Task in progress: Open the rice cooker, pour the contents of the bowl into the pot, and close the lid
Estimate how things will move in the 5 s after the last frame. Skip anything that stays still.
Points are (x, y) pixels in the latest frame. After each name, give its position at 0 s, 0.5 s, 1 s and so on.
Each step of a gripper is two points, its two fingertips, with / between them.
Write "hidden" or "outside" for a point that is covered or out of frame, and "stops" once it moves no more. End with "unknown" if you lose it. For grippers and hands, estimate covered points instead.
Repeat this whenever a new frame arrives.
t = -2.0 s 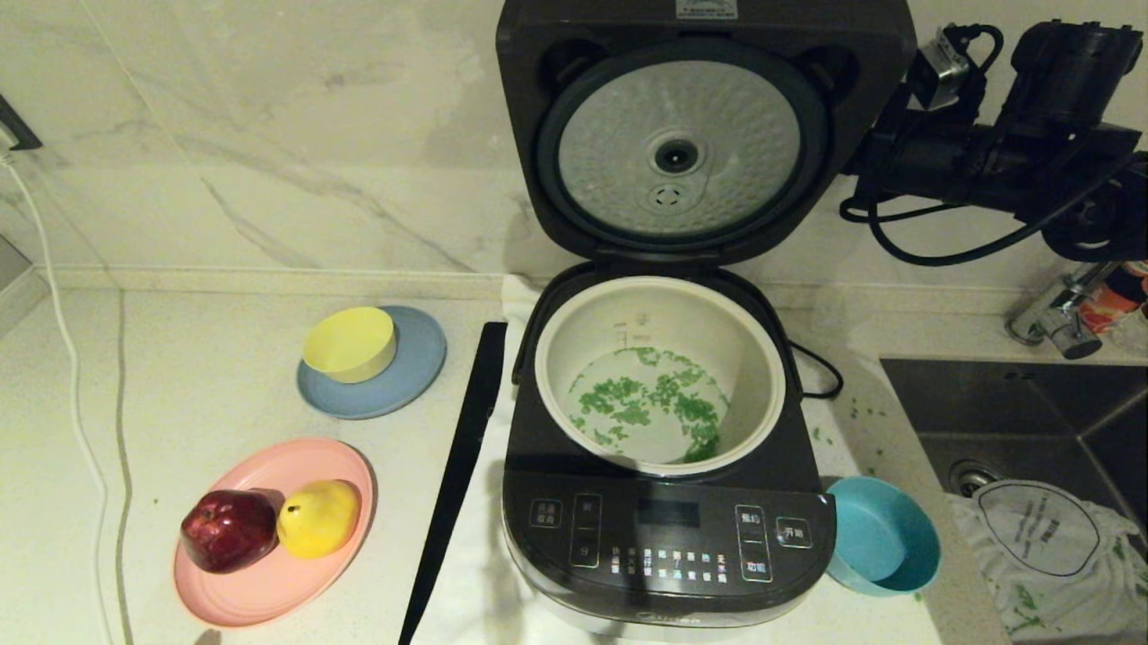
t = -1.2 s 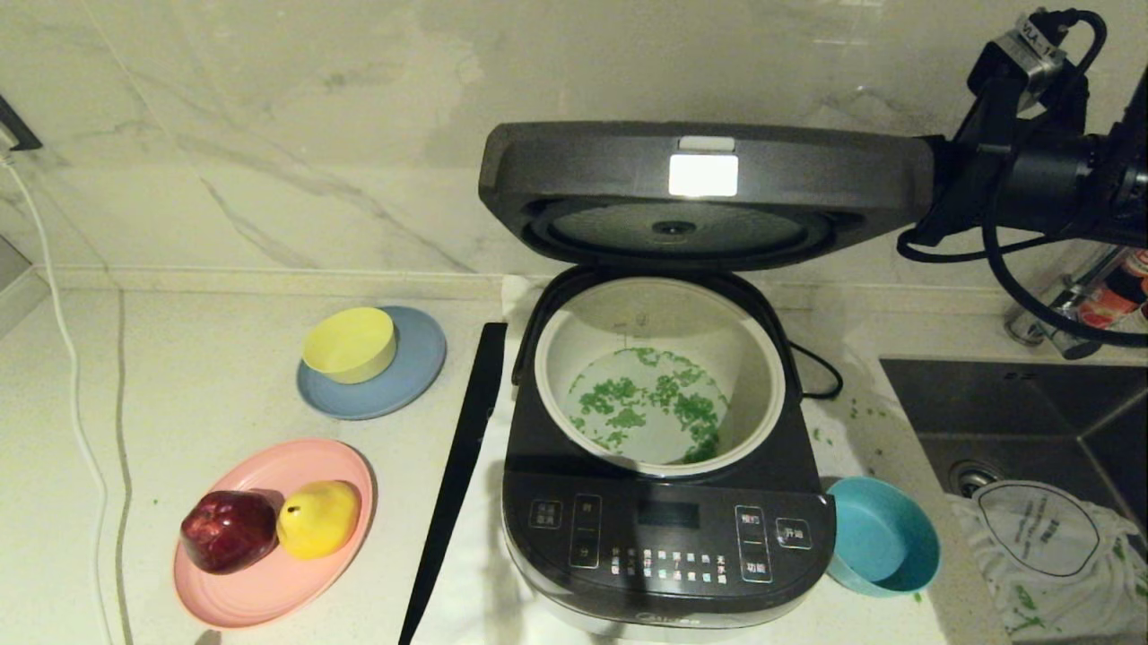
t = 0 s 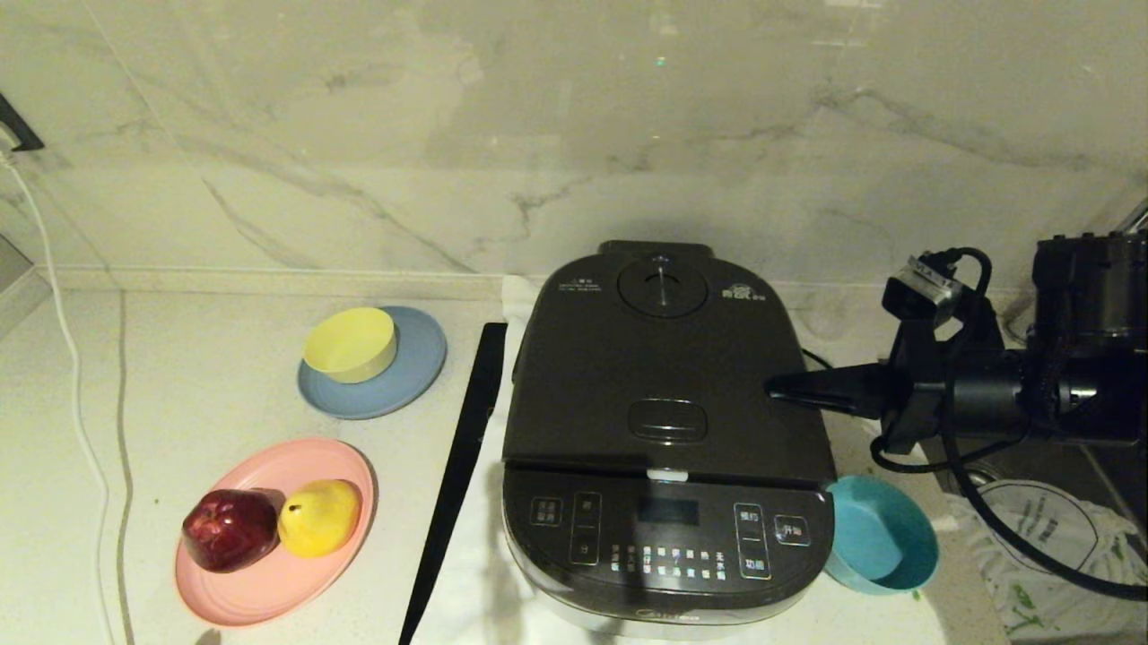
robot's right gripper: (776, 390)/(776, 391) (756, 414)/(756, 415) (778, 388)/(778, 389) (857, 335)/(857, 336) (812, 440)/(813, 440) (790, 478)/(791, 478) (788, 481)/(789, 481) (784, 486)/(786, 486) (779, 504)/(780, 504) (782, 514)/(784, 514) (786, 522)/(787, 522)

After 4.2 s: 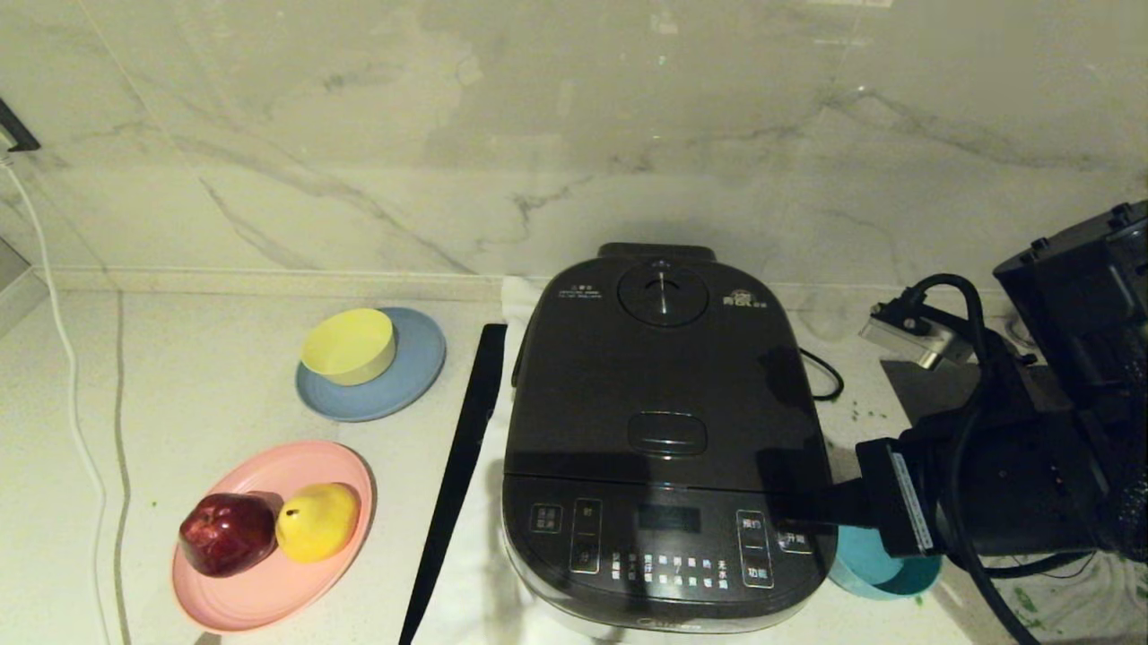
robot's right gripper: (781, 511)/(782, 511) (783, 516)/(784, 516) (786, 524)/(788, 524) (788, 532)/(789, 532) (786, 537)/(788, 537) (785, 546)/(787, 546) (777, 544)/(778, 544) (779, 551)/(781, 551) (782, 553)/(784, 553) (799, 487)/(800, 487) (901, 368)/(903, 369)

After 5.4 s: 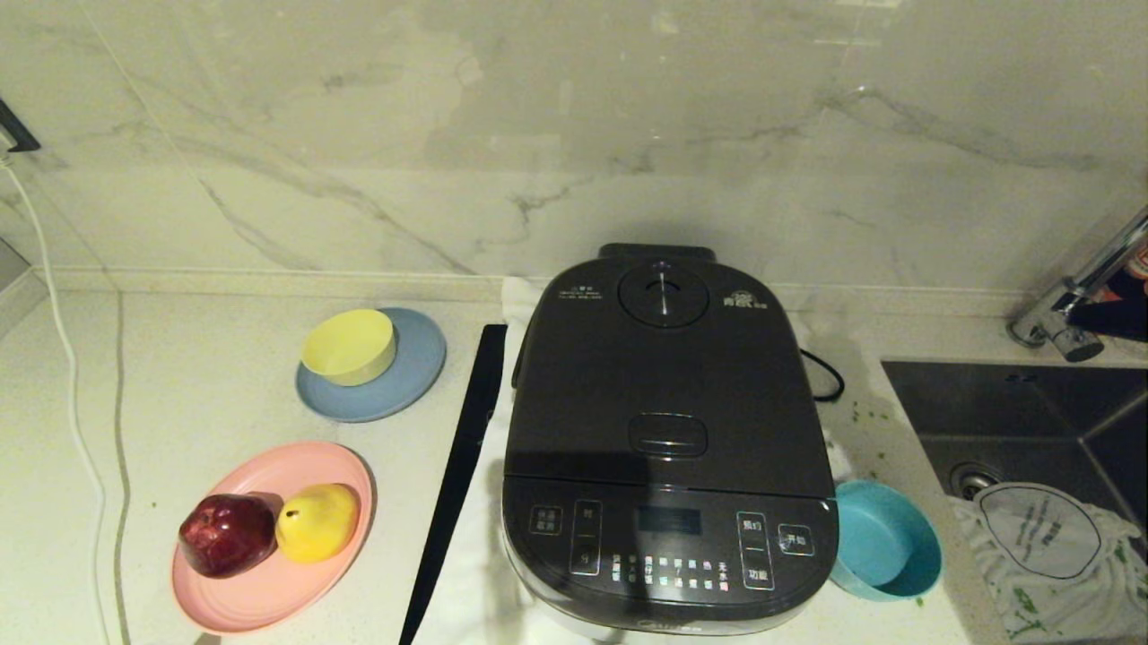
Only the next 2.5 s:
robot's right gripper: (1057, 318)/(1059, 319) outside outside outside outside outside

